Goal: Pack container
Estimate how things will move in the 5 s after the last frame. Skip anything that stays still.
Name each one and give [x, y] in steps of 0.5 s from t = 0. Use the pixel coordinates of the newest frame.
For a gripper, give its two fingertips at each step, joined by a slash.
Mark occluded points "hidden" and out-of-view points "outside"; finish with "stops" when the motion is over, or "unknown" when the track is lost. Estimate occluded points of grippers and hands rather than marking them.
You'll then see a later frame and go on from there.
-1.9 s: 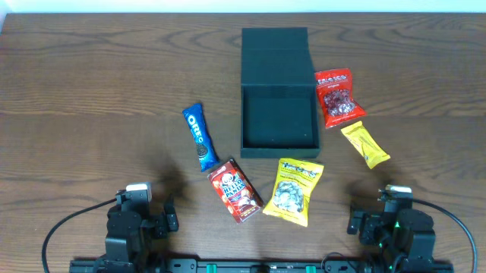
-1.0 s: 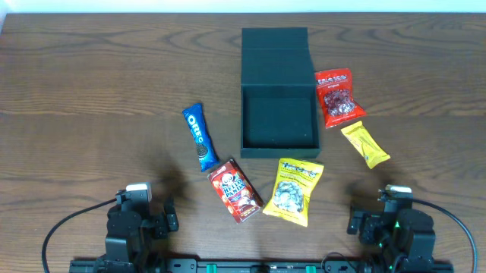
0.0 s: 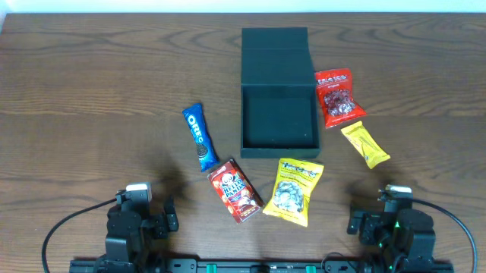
robot's right gripper: [353, 203]/[392, 206] [353, 203]/[392, 206] [353, 203]/[392, 206] [357, 203]/[397, 206] [359, 201]/[400, 204] [374, 170]/[420, 172] [368, 113]/[415, 113] [349, 120]/[390, 118] [345, 100]/[382, 98] [340, 105]/[373, 100] [333, 101]/[364, 94]

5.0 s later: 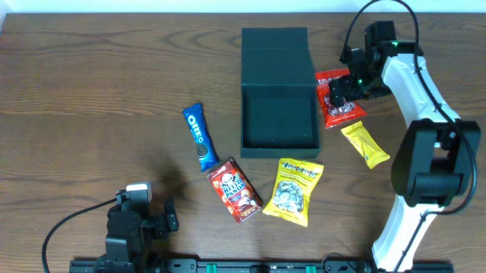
red candy bag: [339, 98] [339, 98] [339, 98] [339, 98] [339, 98] [338, 97] [338, 97] [338, 98] [338, 97] [336, 95] [324, 94]
robot's right gripper: [333, 101]/[364, 94] [331, 97]/[361, 89] [322, 104]/[351, 96] [322, 104]/[351, 96] [322, 106]/[351, 98] [327, 105]/[346, 100] [329, 105]/[344, 101] [332, 106]/[342, 103] [334, 106]/[341, 104] [338, 104]/[344, 103] [351, 94]/[356, 93]

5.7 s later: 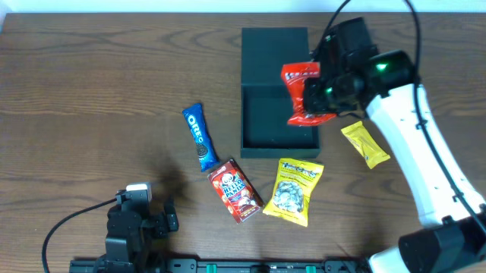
red candy bag: [306, 94] [301, 101] [296, 108] [292, 115] [292, 121] stops
robot's right gripper: [308, 103]/[313, 103] [298, 123]/[302, 123] [295, 122]/[299, 122] [284, 121]/[306, 122] [279, 121]/[313, 122] [299, 131]/[340, 138] [277, 178]/[313, 188] [273, 194]/[306, 205] [272, 199]/[305, 210] [274, 195]/[308, 203] [276, 190]/[310, 197]

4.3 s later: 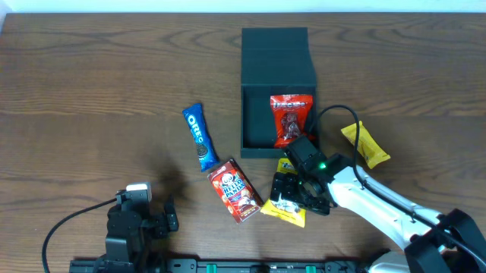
yellow candy bag: [291, 191] [291, 191] [291, 191] [291, 191] [291, 191] [291, 191] [291, 191] [290, 191] [287, 196] [282, 201] [279, 181]
robot's right gripper: [274, 197]/[307, 207] [275, 191]/[309, 198] [276, 191]/[310, 198] [278, 191]/[308, 197] [282, 192]/[305, 196] [284, 192]/[302, 195] [286, 192]/[299, 195] [287, 193]/[295, 194] [284, 195]/[289, 196] [280, 206]/[284, 207] [272, 194]/[275, 195]

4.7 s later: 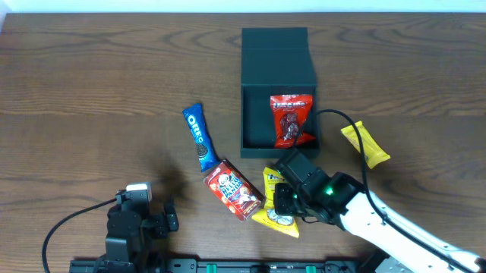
yellow candy bag: [280, 202] [278, 167] [275, 133] [270, 122] [266, 119] [264, 120] [266, 126] stops
robot's right gripper: [278, 205]/[282, 205] [263, 180]/[267, 180] [275, 137]/[279, 136] [272, 122]/[275, 121] [266, 118]/[269, 118] [265, 122]/[268, 122] [248, 123]/[282, 119] [255, 112]/[293, 106] [294, 126]/[338, 108] [326, 166]/[369, 154] [332, 178]/[374, 170]

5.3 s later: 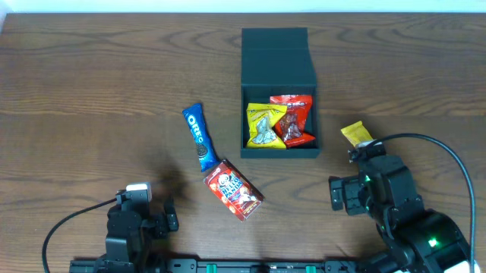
robot's left gripper: [133, 200]/[171, 197] [133, 200]/[170, 197] [133, 200]/[170, 197] [133, 200]/[170, 197] [133, 200]/[170, 197] [133, 200]/[171, 197] [133, 200]/[171, 197] [134, 198]/[171, 195] [146, 180]/[183, 175] [179, 143]/[214, 134] [187, 144]/[217, 130]
robot's right gripper: [332, 179]/[374, 171] [356, 189]/[399, 192] [350, 203]/[388, 208] [350, 200]/[388, 204] stops

